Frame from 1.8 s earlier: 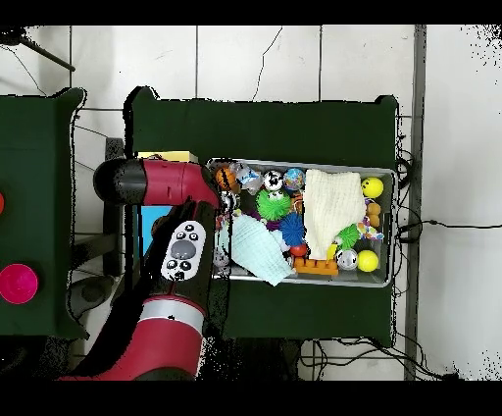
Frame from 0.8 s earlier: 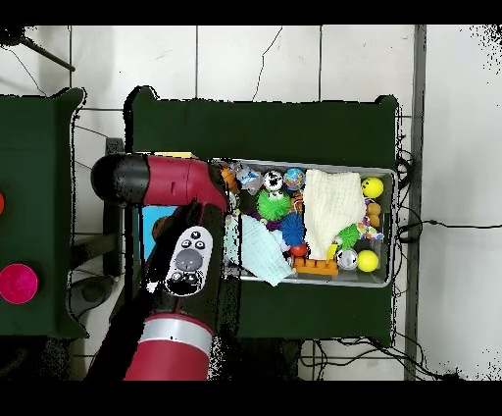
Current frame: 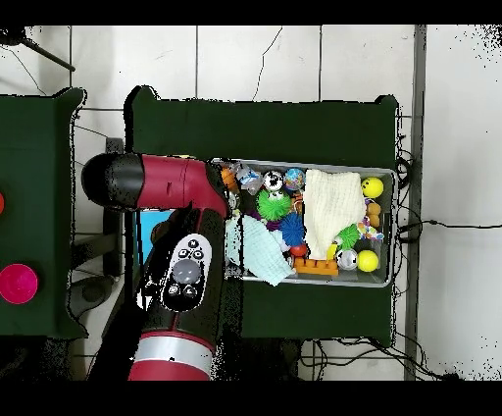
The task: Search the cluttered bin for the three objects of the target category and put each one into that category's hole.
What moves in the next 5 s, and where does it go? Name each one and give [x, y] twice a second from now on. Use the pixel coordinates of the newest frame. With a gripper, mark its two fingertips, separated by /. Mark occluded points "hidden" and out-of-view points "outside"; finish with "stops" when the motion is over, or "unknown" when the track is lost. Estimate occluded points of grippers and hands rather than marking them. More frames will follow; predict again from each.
multicolored polka-dot cloth: hidden hidden hidden hidden hidden [161, 196] [160, 198] [163, 195] [169, 189] stops
gripper: [172, 189]/[172, 189] [171, 186]/[172, 188] [170, 183]/[173, 187] [170, 182]/[174, 187] [175, 186]/[175, 186] [174, 187]/[174, 187] [175, 195]/[175, 195] [177, 193]/[177, 193] [187, 168]/[187, 168] [189, 165]/[189, 165] [186, 174]/[186, 174]

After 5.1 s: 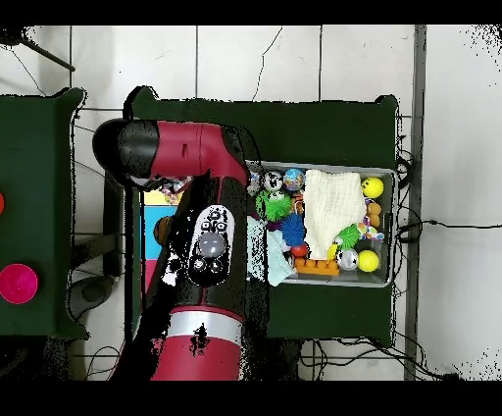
multicolored polka-dot cloth: [167, 187] [148, 193] hidden hidden [155, 187] [156, 186] [157, 184] [157, 184] [161, 181] [170, 177] [177, 177]
gripper: [186, 174]/[186, 174] [165, 182]/[165, 182] [138, 193]/[138, 193] [145, 182]/[145, 182] [146, 183]/[146, 183] [144, 184]/[144, 184] [143, 183]/[143, 183] [144, 183]/[144, 183] [144, 183]/[144, 183] [160, 181]/[160, 181] [186, 170]/[186, 170]

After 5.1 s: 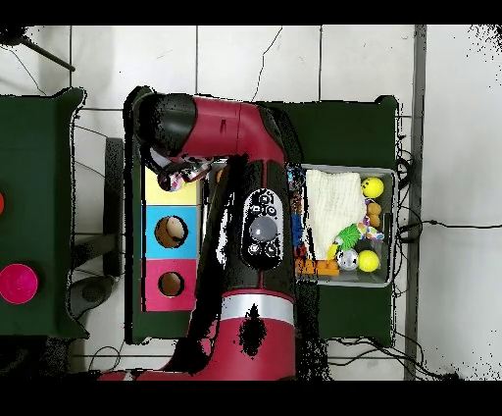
multicolored polka-dot cloth: [179, 177] [180, 178] [184, 179] [184, 179] [183, 179] [177, 179] [171, 178] [169, 178] [169, 178] [168, 178] [162, 177]
gripper: [193, 168]/[193, 168] [198, 167]/[198, 167] [199, 164]/[205, 171] [197, 161]/[208, 174] [197, 162]/[207, 175] [188, 173]/[199, 186] [179, 166]/[191, 179] [179, 162]/[191, 175] [188, 168]/[188, 168] [186, 165]/[186, 165] [166, 168]/[166, 168]

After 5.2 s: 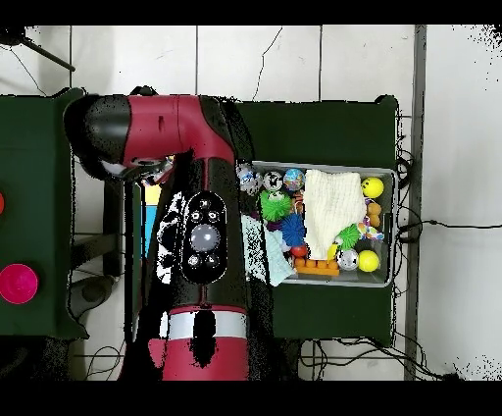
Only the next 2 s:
gripper: [163, 169]/[163, 169] [170, 166]/[170, 166] [180, 167]/[180, 167] [183, 172]/[183, 172] [183, 171]/[183, 171]

